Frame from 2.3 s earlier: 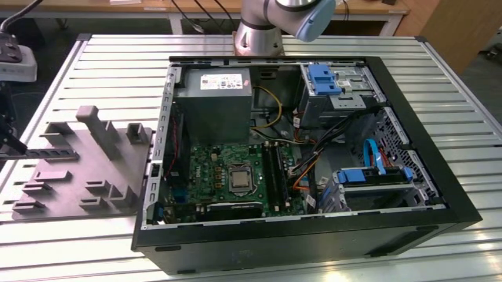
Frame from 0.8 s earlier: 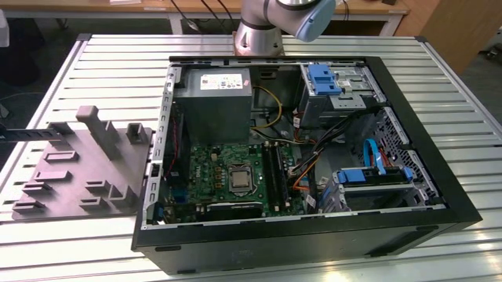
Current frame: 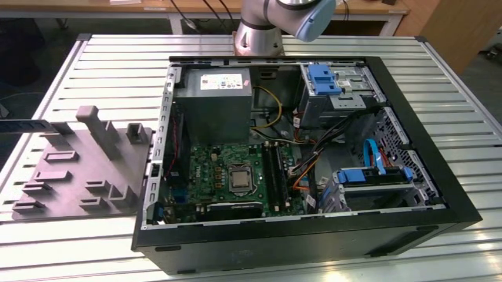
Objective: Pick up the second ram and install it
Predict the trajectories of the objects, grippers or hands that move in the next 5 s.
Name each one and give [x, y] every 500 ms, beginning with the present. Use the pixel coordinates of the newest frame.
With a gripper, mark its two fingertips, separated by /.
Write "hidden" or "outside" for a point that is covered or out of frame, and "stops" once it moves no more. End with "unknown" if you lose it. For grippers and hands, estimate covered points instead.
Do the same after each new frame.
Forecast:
blue RAM stick: [7, 126] [7, 125] [8, 125] [8, 124] [9, 123] [23, 122] [38, 122] [52, 121] [67, 121] [86, 120] [104, 120]
gripper: outside outside outside outside outside [13, 130]/[12, 131] [29, 129]/[28, 130] [44, 128]/[44, 129] [60, 128]/[60, 129] [78, 127]/[77, 128] [95, 126]/[95, 127]

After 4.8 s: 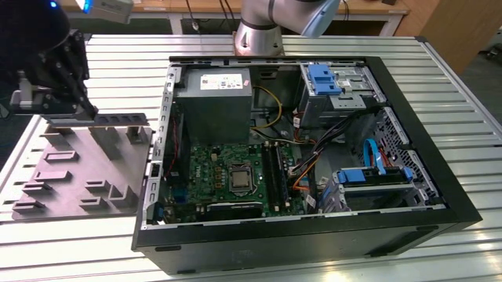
blue RAM stick: [97, 120] [114, 119] [131, 119] [146, 118] [162, 118] [177, 117] [192, 116] [208, 116] [225, 116] [242, 115] [247, 115]
gripper: [88, 126]/[88, 127] [105, 125]/[105, 127] [122, 125]/[122, 126] [139, 124]/[139, 125] [155, 123]/[155, 124] [172, 122]/[172, 123] [188, 121]/[188, 122] [204, 121]/[204, 122] [220, 120]/[220, 121] [236, 119]/[236, 120] [243, 119]/[243, 120]

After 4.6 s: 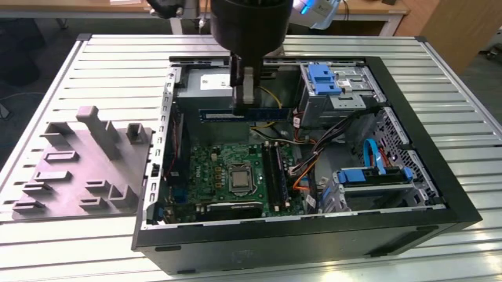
blue RAM stick: [246, 115] [248, 115] [249, 116] [249, 118] [249, 122] [248, 126] [248, 130] [249, 132] [251, 133] stops
gripper: [239, 119]/[239, 120] [243, 119]/[243, 120] [244, 119]/[244, 120] [244, 122]/[244, 123] [244, 126]/[245, 127] [245, 129]/[245, 130] [245, 132]/[245, 133] [245, 135]/[245, 136] [248, 137]/[248, 138] stops

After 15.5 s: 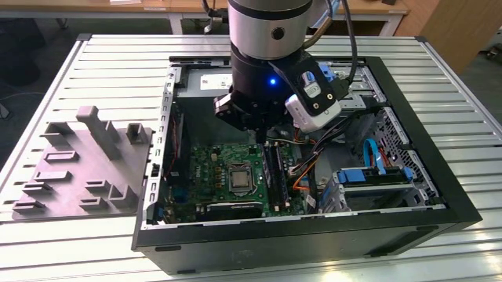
blue RAM stick: [264, 149] [266, 149] [268, 150] [270, 150] [273, 150] [277, 150] [281, 151] stops
gripper: [262, 144]/[261, 144] [263, 144]/[262, 144] [266, 145]/[265, 145] [269, 145]/[268, 145] [269, 145]/[268, 145] [275, 144]/[274, 144] [279, 144]/[278, 144] stops

